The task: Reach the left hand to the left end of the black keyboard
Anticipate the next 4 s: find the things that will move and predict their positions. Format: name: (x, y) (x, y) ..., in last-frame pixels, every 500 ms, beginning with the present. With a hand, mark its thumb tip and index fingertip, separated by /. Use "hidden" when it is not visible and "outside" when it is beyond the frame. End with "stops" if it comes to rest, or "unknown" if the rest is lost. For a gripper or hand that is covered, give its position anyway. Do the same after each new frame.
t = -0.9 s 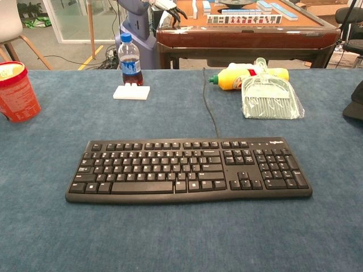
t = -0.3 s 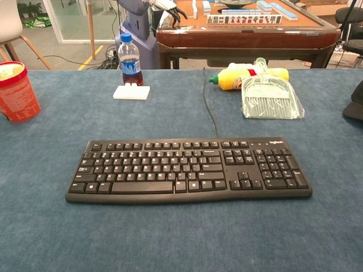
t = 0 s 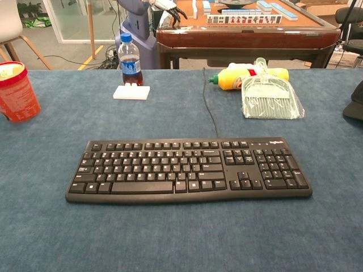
left robot hand: outside (0, 153)/(45, 113) (46, 176)/(86, 154) (64, 180)/(99, 163) (65, 183)/(97, 168) (56, 185)/(88, 170) (50, 192)/(82, 177) (53, 194)/(82, 181) (29, 169)/(66, 145)

